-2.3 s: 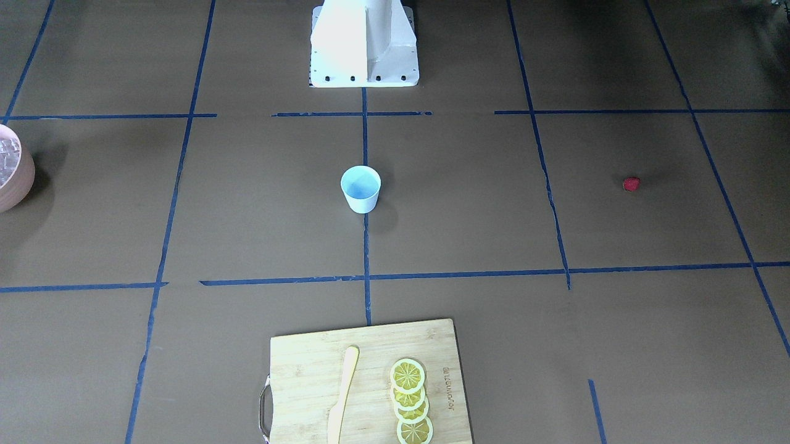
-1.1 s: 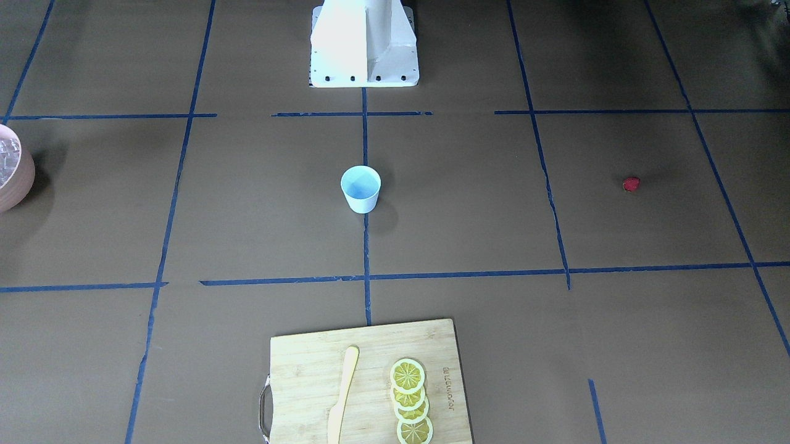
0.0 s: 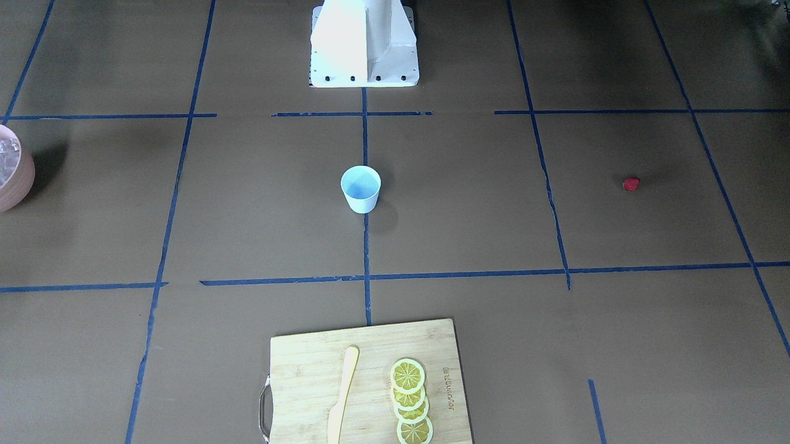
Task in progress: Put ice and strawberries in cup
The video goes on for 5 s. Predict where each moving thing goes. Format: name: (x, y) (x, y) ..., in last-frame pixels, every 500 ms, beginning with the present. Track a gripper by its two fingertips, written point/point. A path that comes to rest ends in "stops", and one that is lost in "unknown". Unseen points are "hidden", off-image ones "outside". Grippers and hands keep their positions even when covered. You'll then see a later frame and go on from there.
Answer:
robot's right gripper: outside outside outside outside outside outside outside outside outside outside (39, 191)/(25, 194)

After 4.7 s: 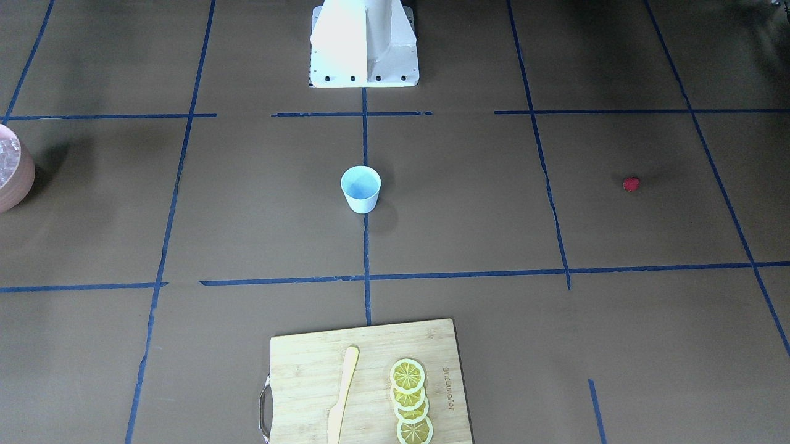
clear ice cube: hidden (188, 190) (233, 185) (311, 175) (348, 173) (355, 178) (360, 196) stops
robot's right gripper: outside (110, 194)/(97, 197) (275, 173)/(263, 175) (338, 172)/(327, 174) (359, 175)/(349, 177) (369, 176)/(357, 177) (384, 171)/(345, 176) (350, 170)/(300, 173) (224, 163)/(169, 169) (99, 147)/(41, 159) (2, 135)/outside

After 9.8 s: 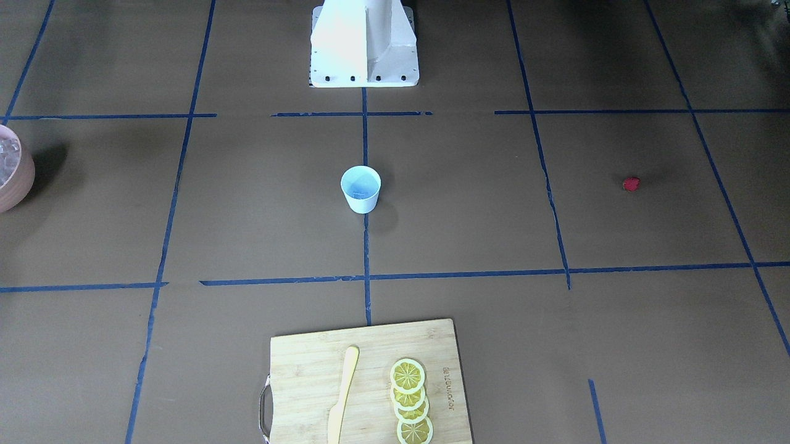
clear ice cube: hidden hidden hidden hidden hidden hidden (243, 148) (275, 156) (318, 168) (362, 179) (365, 186)
robot's right gripper: outside outside outside outside outside (64, 159)/(49, 163) (245, 147)/(231, 149) (360, 148)/(348, 149) (383, 168)/(372, 169) (375, 177)/(364, 178) (371, 177)/(355, 177)

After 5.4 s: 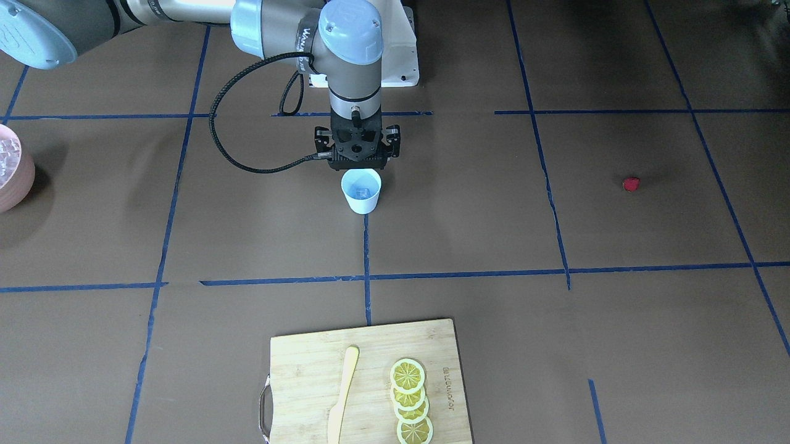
robot's right gripper: (382, 167)/(339, 168) (350, 158)/(300, 158) (227, 150)/(172, 150) (98, 146)/(44, 148) (21, 130)/outside outside outside outside outside (6, 146)/outside (6, 147)/outside

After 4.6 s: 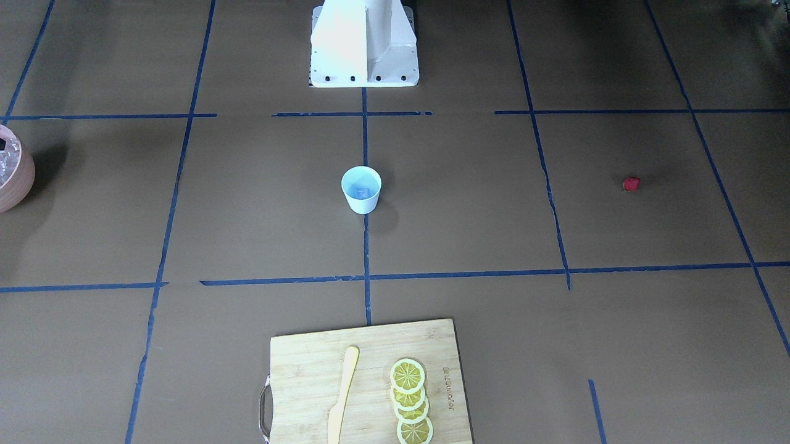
robot's right gripper: (6, 146)/outside (6, 147)/outside (8, 147)/outside (11, 150)/outside (12, 151)/outside (7, 152)/outside (4, 153)/outside (5, 152)/outside outside outside (114, 169)/(101, 170)

